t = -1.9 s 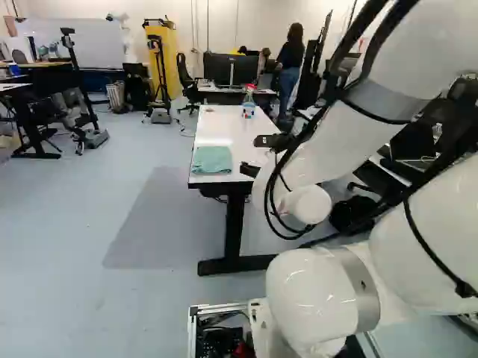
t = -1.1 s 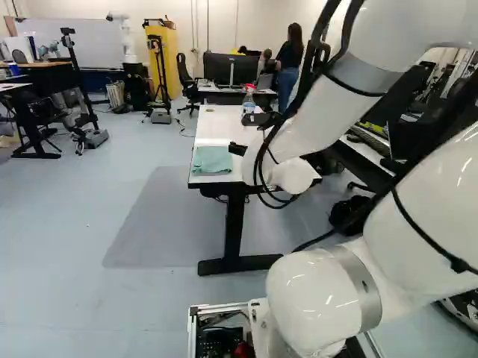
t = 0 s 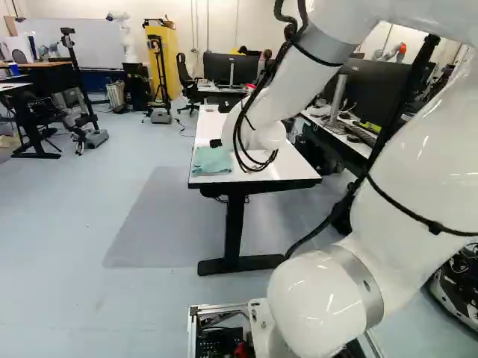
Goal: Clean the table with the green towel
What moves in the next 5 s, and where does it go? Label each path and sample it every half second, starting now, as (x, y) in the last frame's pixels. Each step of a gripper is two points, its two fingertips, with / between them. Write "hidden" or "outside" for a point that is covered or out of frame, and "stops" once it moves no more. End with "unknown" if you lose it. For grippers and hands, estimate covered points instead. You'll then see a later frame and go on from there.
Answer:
green towel: (212, 160) (212, 160) (212, 160) (212, 160) (212, 160) (212, 160) (211, 160) (210, 157) (211, 157) (214, 154) (223, 152)
robot's right gripper: (215, 145)/(244, 142) (210, 146)/(238, 143) (206, 150)/(234, 146) (201, 149)/(228, 146) (199, 148)/(225, 144) (199, 154)/(225, 151) (201, 155)/(222, 152) (210, 155)/(213, 155) (211, 150)/(213, 150) (217, 143)/(219, 143) (227, 141)/(229, 140)

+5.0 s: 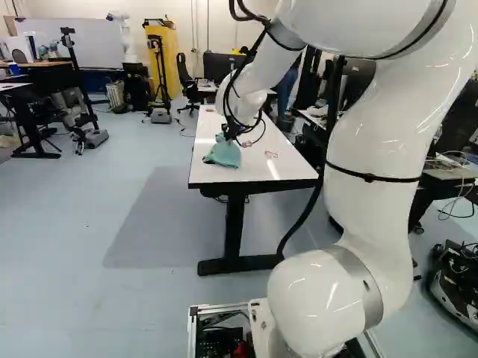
green towel: (223, 152) (234, 152) (245, 152) (254, 152) (255, 154) (255, 157) (255, 157) (255, 157) (258, 157) (266, 157) (274, 157)
robot's right gripper: (227, 141)/(229, 140) (237, 141)/(239, 141) (248, 141)/(250, 141) (258, 141)/(260, 141) (259, 143)/(261, 143) (258, 149)/(261, 149) (258, 151)/(260, 151) (258, 154)/(260, 154) (262, 154)/(264, 154) (272, 154)/(274, 154) (280, 155)/(282, 156)

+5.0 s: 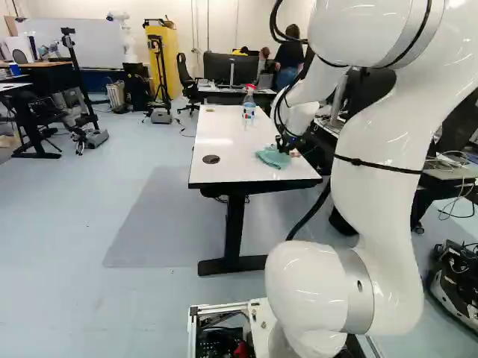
green towel: (274, 157) (276, 160) (270, 158) (266, 157) (268, 157) (270, 158) (270, 158) (265, 159) (263, 156) (268, 154) (269, 154)
robot's right gripper: (280, 155)/(282, 156) (279, 159)/(281, 159) (270, 157)/(272, 157) (268, 152)/(270, 152) (272, 150)/(274, 150) (277, 154)/(279, 154) (275, 158)/(277, 158) (266, 157)/(269, 157) (266, 152)/(268, 152) (273, 151)/(275, 151) (274, 147)/(276, 148)

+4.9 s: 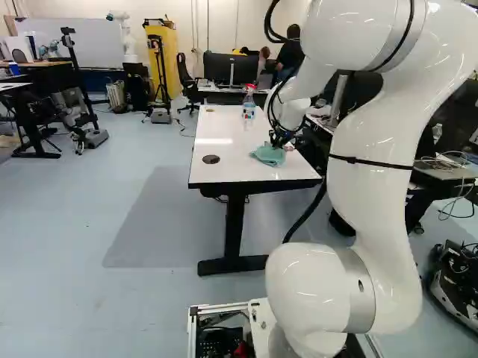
green towel: (269, 154) (270, 154) (269, 159) (268, 164) (269, 171) (269, 174) (267, 168) (258, 163) (246, 160) (235, 159) (224, 158)
robot's right gripper: (274, 148)/(276, 148) (274, 145)/(276, 146) (273, 148)/(275, 148) (272, 153)/(275, 153) (273, 159)/(275, 159) (273, 161)/(275, 161) (271, 155)/(274, 156) (259, 149)/(262, 149) (247, 147)/(249, 147) (235, 146)/(237, 146) (222, 145)/(225, 145)

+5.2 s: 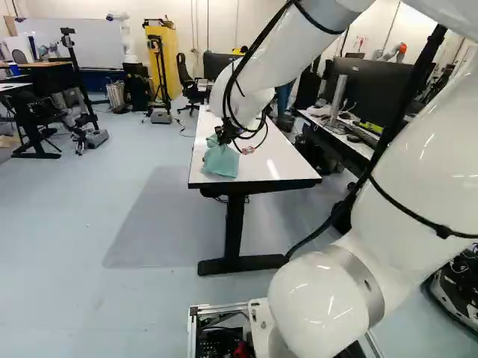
robot's right gripper: (220, 145)/(223, 145) (215, 145)/(228, 144) (207, 143)/(237, 140) (218, 135)/(249, 133) (231, 130)/(262, 129) (243, 129)/(274, 130) (255, 130)/(286, 132) (257, 131)/(289, 132) (256, 133)/(287, 135) (254, 139)/(285, 140) (250, 146)/(281, 147)

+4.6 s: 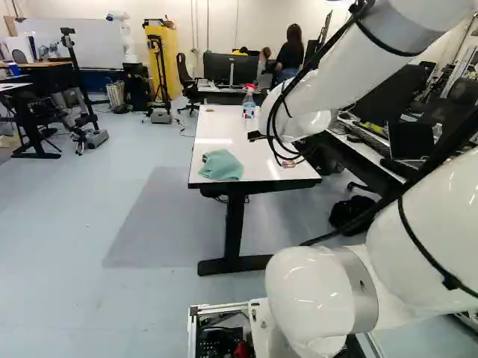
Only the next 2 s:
robot's right gripper: (253, 140)/(284, 141) (250, 148)/(281, 149) (247, 156)/(279, 156) (246, 161)/(278, 161) (245, 163)/(277, 163)

